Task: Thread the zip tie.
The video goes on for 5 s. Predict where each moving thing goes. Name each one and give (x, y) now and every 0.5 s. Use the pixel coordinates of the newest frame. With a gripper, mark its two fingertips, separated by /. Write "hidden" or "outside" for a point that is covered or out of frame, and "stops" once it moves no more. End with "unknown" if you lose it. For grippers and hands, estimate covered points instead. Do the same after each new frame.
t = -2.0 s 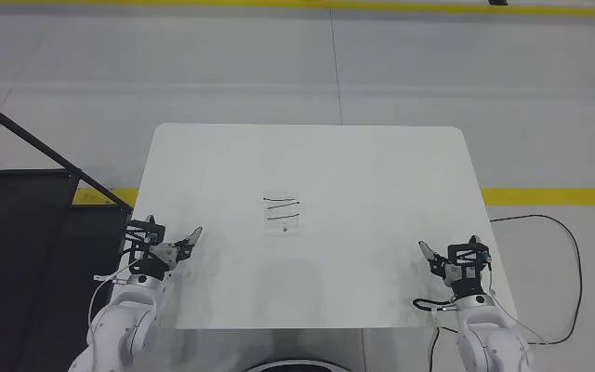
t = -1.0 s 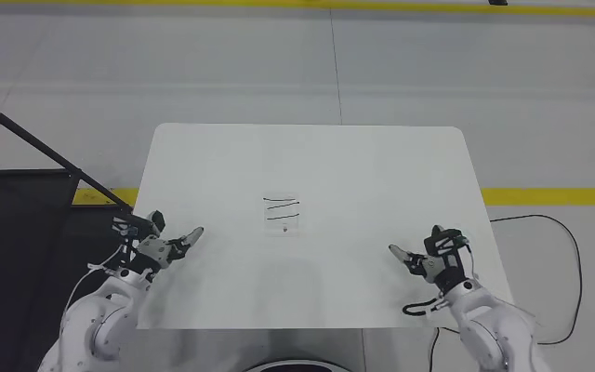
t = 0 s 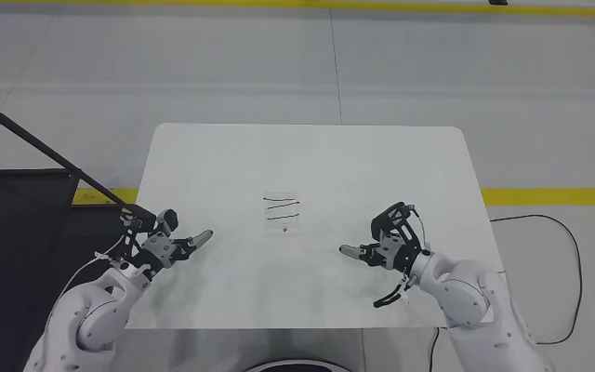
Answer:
black zip tie: (284, 206) (284, 206) (284, 206) (284, 206) (284, 206) (284, 206) (284, 206) (285, 209) (287, 219) (289, 228) (289, 238)
robot's left gripper: (171, 212)/(214, 235) (202, 210)/(229, 228) (202, 210)/(227, 223) (214, 212)/(229, 215) (214, 212)/(229, 215) (214, 212)/(229, 215) (214, 212)/(229, 215) (214, 212)/(229, 215) (214, 212)/(229, 215) (223, 214)/(237, 233) (230, 219)/(241, 244)
robot's right gripper: (340, 250)/(374, 224) (308, 227)/(334, 215) (306, 219)/(330, 215) (294, 198)/(320, 206) (294, 196)/(310, 202) (293, 199)/(303, 202) (293, 199)/(301, 202) (296, 200)/(297, 201) (296, 198)/(296, 198) (297, 211)/(298, 211) (302, 234)/(302, 234)

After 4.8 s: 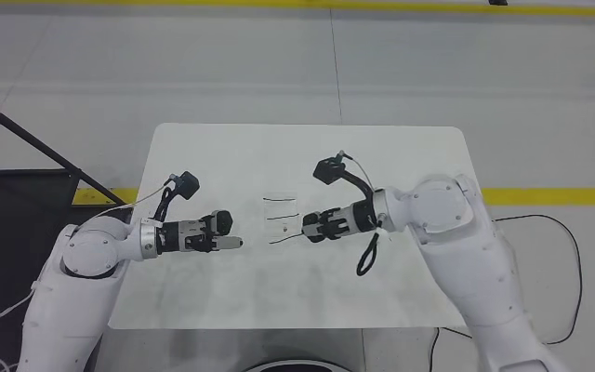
black zip tie: (289, 237) (290, 240) (278, 252) (274, 247) (270, 243) (265, 245) (263, 247) (262, 246) (258, 236) (251, 212) (255, 198)
robot's left gripper: (230, 219)/(241, 244) (230, 219)/(241, 245) (265, 217)/(270, 260) (267, 224)/(260, 273) (269, 231)/(265, 256) (272, 232)/(269, 254) (275, 236)/(273, 249) (274, 240)/(274, 241) (270, 225)/(269, 226) (259, 204)/(259, 204) (259, 183)/(259, 183)
robot's right gripper: (302, 231)/(302, 231) (301, 234)/(302, 234) (292, 243)/(292, 242) (289, 231)/(289, 231) (284, 232)/(284, 232) (279, 233)/(280, 232) (277, 233)/(277, 232) (276, 234)/(276, 234) (273, 227)/(287, 214) (277, 229)/(297, 208) (265, 216)/(289, 198)

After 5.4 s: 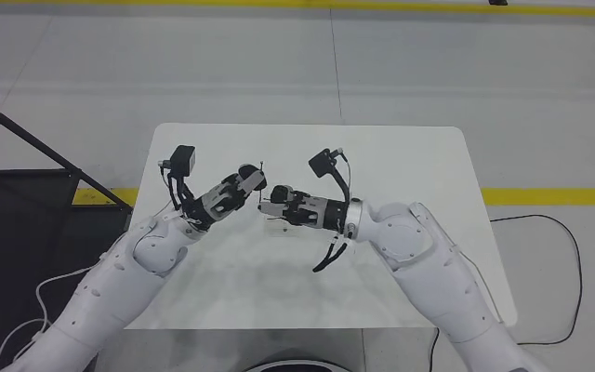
robot's right gripper: (260, 208)/(274, 195) (257, 205)/(266, 197) (259, 200)/(260, 200) (260, 201)/(260, 201) (261, 203)/(261, 203) stops

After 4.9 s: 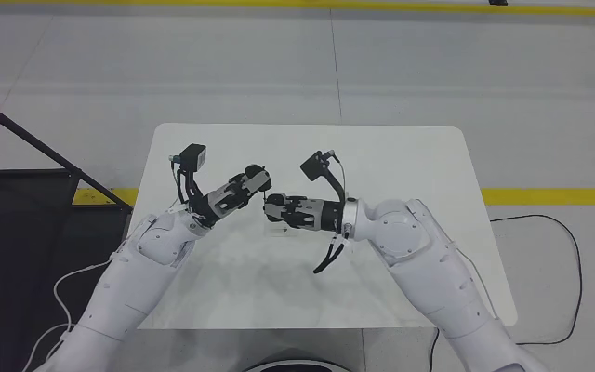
black zip tie: (264, 188) (254, 183) (249, 191) (249, 192) (249, 194) (250, 194) (250, 192) (250, 190) (260, 196) (266, 199) (268, 202)
black zip tie: (284, 217) (284, 217) (284, 217) (284, 217) (284, 217) (284, 217) (283, 214) (283, 209) (292, 217) stops
robot's left gripper: (268, 172)/(268, 172) (256, 165)/(256, 165) (252, 174)/(252, 174) (250, 173)/(250, 174) (251, 178)/(251, 178) (252, 178)/(252, 178) (252, 177)/(252, 177) (249, 173)/(249, 173) (267, 185)/(267, 185) stops
robot's right gripper: (263, 207)/(264, 207) (271, 210)/(288, 198) (285, 214)/(321, 206) (285, 217)/(324, 208) (288, 215)/(315, 209) (290, 214)/(309, 210) (293, 212)/(300, 210) (294, 207)/(294, 207) (313, 217)/(313, 217) (315, 225)/(316, 225) (313, 222)/(313, 222)

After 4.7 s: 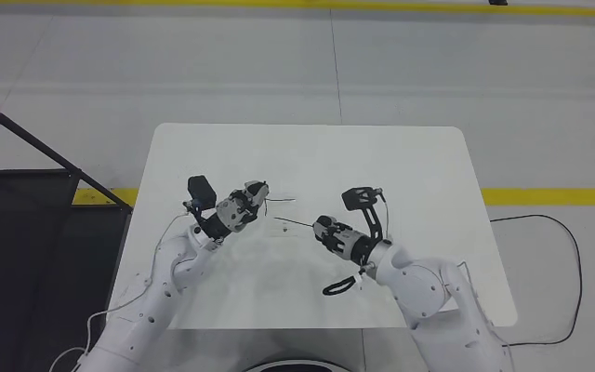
black zip tie: (296, 221) (294, 219) (295, 218) (294, 214) (293, 210) (292, 207) stops
robot's right gripper: (313, 224)/(314, 224) (313, 222)/(313, 222) (313, 221)/(313, 221) (310, 219)/(311, 219) (309, 215)/(309, 215) (309, 213)/(309, 213) (309, 213)/(309, 213) (308, 212)/(308, 212) (307, 209)/(307, 209) (304, 206)/(304, 206) (306, 210)/(306, 211)

